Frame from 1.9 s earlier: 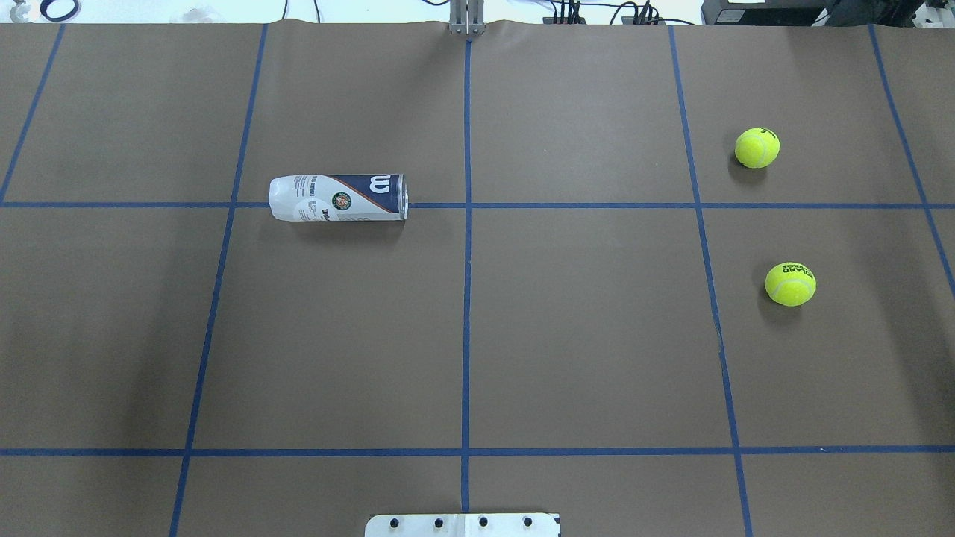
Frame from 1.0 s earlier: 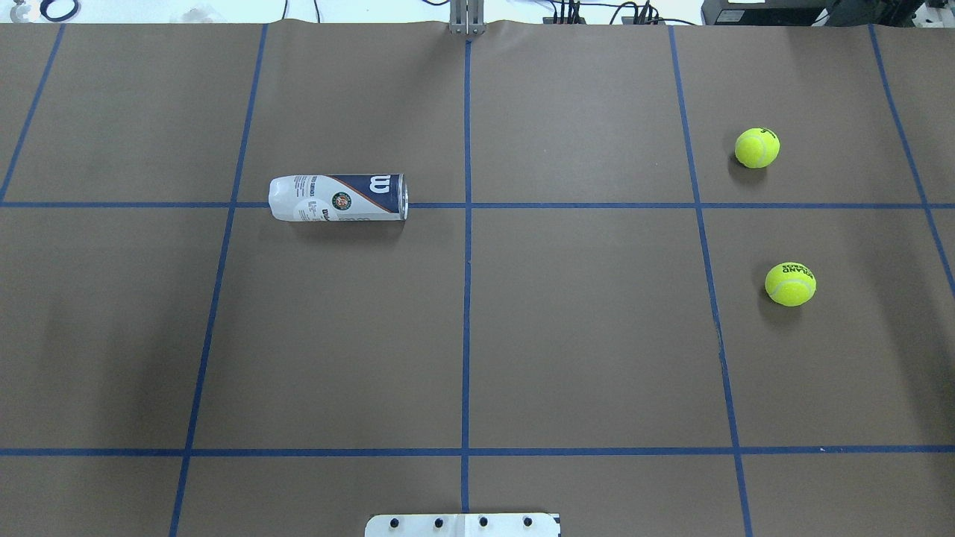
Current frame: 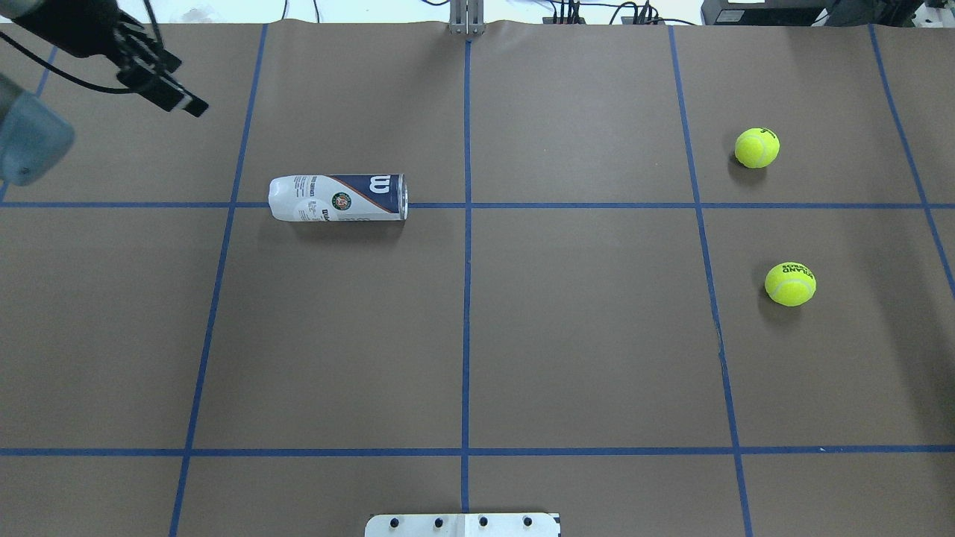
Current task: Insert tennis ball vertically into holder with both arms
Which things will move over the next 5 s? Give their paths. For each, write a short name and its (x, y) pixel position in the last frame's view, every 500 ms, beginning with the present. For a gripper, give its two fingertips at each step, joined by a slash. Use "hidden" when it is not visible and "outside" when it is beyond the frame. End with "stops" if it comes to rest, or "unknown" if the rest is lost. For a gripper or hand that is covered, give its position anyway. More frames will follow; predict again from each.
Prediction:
Wilson tennis ball can: (339, 197) (339, 197) (339, 197) (339, 197) (339, 197) (339, 197) (339, 197) (339, 197) (342, 192) (360, 173) (421, 151)
robot's left gripper: (173, 70)/(197, 111) (317, 89)/(329, 146) (386, 142)/(391, 198) (397, 160)/(399, 214) (400, 161)/(400, 214) (399, 166)/(400, 218) (399, 172)/(400, 223) (404, 175)/(404, 223) (404, 174)/(404, 218) (423, 139)/(429, 185) (458, 79)/(489, 126)

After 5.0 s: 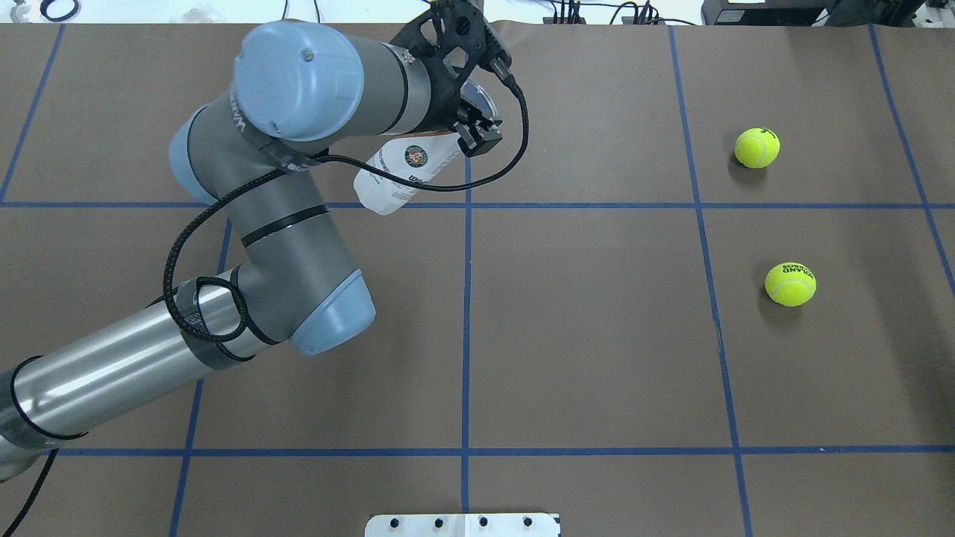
Wilson tennis ball can: (424, 151) (441, 130) (434, 115) (429, 137) (426, 158) (427, 172) (428, 183) (428, 194) stops
robot's left gripper: (459, 77)/(491, 123) (448, 44)/(494, 78) (423, 36)/(468, 68) (407, 63)/(450, 89) (399, 102)/(439, 126) (403, 116)/(443, 140) (410, 129)/(450, 153) (409, 133)/(455, 163) (411, 129)/(460, 161) (414, 110)/(466, 145) (345, 127)/(397, 162)

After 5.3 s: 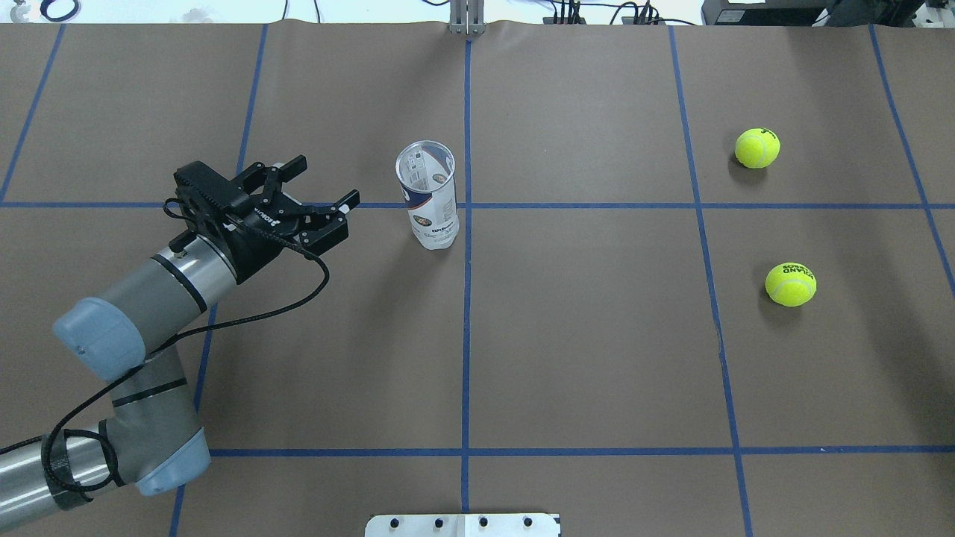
yellow Roland Garros tennis ball: (791, 283) (791, 283) (791, 283) (791, 283) (791, 283) (788, 279) (783, 272) (736, 223) (688, 172) (650, 144) (609, 136)
robot's left gripper: (310, 159)/(359, 191) (309, 202)/(356, 230) (310, 211)/(355, 239) (310, 212)/(356, 240) (311, 212)/(356, 240) (309, 212)/(355, 240) (311, 213)/(356, 241) (347, 217)/(391, 245) (372, 211)/(417, 239) (393, 217)/(438, 244) (405, 215)/(450, 242)
robot's right gripper: outside (871, 188)/(927, 196) (781, 230)/(837, 232) (766, 259)/(821, 255) (765, 270)/(819, 264) (763, 282)/(803, 276) (760, 268)/(796, 263) (727, 201)/(763, 202) (670, 156)/(708, 164) (633, 131)/(671, 142) (592, 123)/(632, 136)

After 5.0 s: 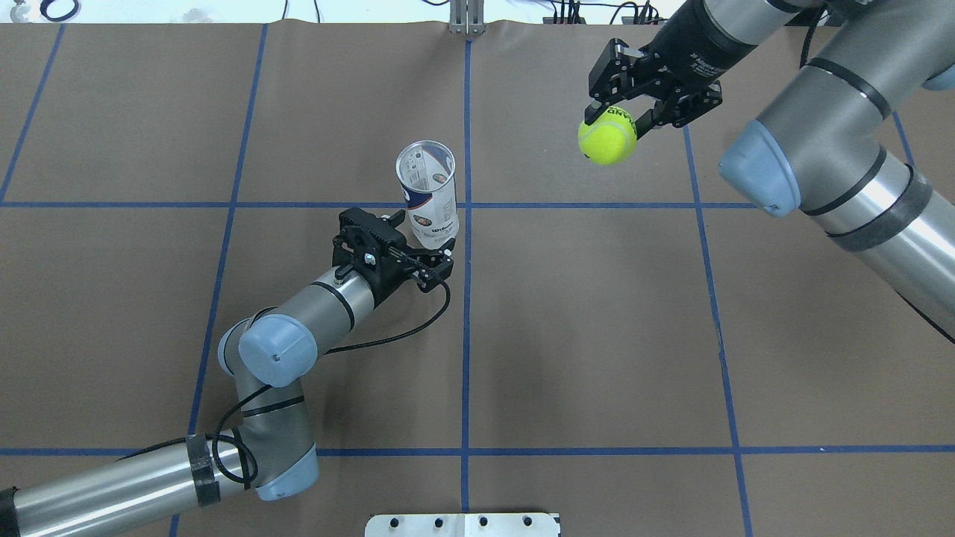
yellow Roland Garros tennis ball: (607, 136) (554, 146) (515, 145) (478, 135) (455, 127) (445, 125) (439, 122) (430, 128) (430, 139) (430, 150) (428, 152)
robot's left gripper: (405, 215)/(451, 241) (406, 207)/(451, 233) (410, 205)/(456, 230) (411, 198)/(458, 223) (412, 195)/(459, 219) (415, 193)/(460, 217) (425, 192)/(461, 211) stops
robot's right gripper: (590, 123)/(630, 136) (535, 132)/(578, 147) (495, 131)/(540, 147) (460, 119)/(507, 137) (429, 109)/(476, 127) (427, 109)/(474, 127) (420, 107)/(467, 125) (411, 113)/(456, 129) (405, 123)/(450, 137) (396, 113)/(462, 135) (419, 91)/(485, 111)

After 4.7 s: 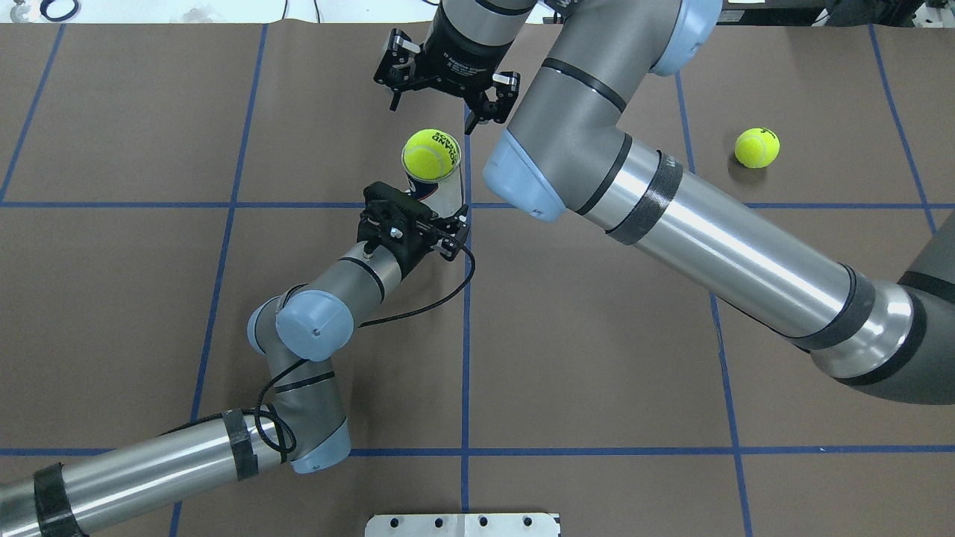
yellow Roland Garros tennis ball: (430, 155) (428, 152) (427, 151) (429, 158) (434, 198) (436, 209) stops
robot's right gripper: (400, 107)/(467, 128) (428, 85)/(492, 104) (431, 100)/(449, 106) (419, 136)/(419, 136) (427, 149)/(427, 149) (442, 91)/(442, 91) (621, 30)/(621, 30) (744, 91)/(745, 91) (756, 122)/(797, 111) (747, 146)/(792, 130) (742, 151)/(786, 134)

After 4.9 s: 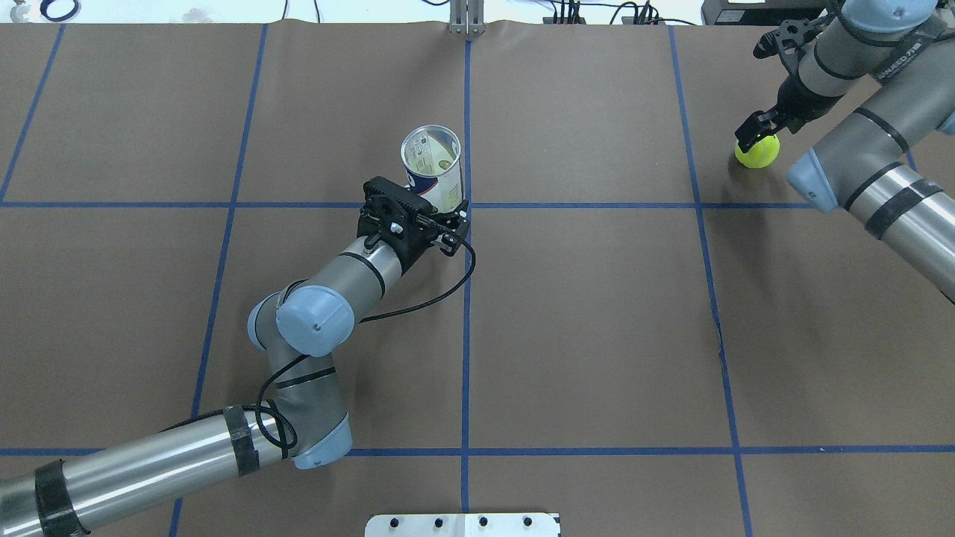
yellow Wilson tennis ball: (757, 148) (757, 148) (757, 141) (744, 96) (629, 72) (524, 79) (459, 117) (423, 146) (429, 162) (433, 184) (434, 191)
robot's right gripper: (743, 150)/(787, 133) (738, 158)/(782, 140) (740, 156)/(776, 142) (734, 104)/(764, 96) (622, 58)/(658, 62) (475, 71)/(519, 87) (400, 128)/(446, 143) (405, 136)/(450, 150) (402, 130)/(462, 149) stops

